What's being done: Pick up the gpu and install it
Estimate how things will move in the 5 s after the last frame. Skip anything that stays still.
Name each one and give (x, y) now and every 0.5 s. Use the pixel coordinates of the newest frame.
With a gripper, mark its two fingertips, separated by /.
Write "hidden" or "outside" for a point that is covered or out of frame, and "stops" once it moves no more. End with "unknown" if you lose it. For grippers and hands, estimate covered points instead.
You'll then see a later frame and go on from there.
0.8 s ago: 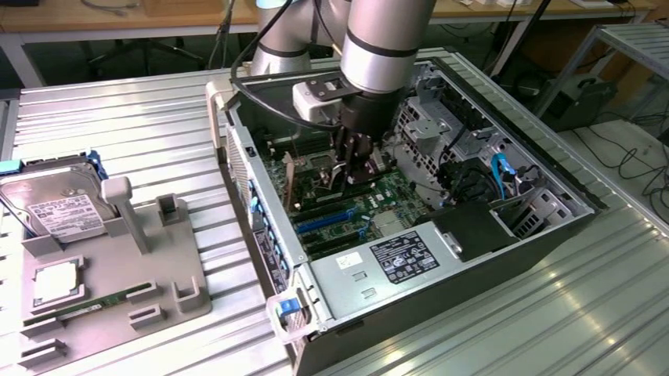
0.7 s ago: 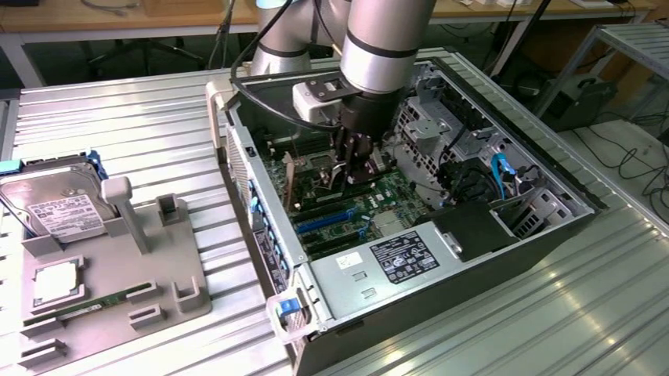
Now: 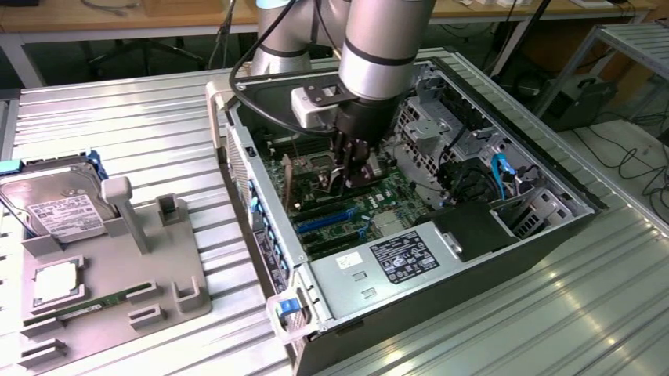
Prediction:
graphics card with metal bracket: (326, 190) (326, 191) (326, 192) (325, 194) (325, 197) (324, 199) (324, 201) (324, 204) stops
gripper: (341, 182)/(346, 191) (341, 182)/(346, 191) (341, 183)/(346, 192) (340, 185)/(345, 194) (339, 187)/(344, 196) (338, 189)/(343, 199) (339, 192)/(344, 201) (340, 194)/(345, 204) stops

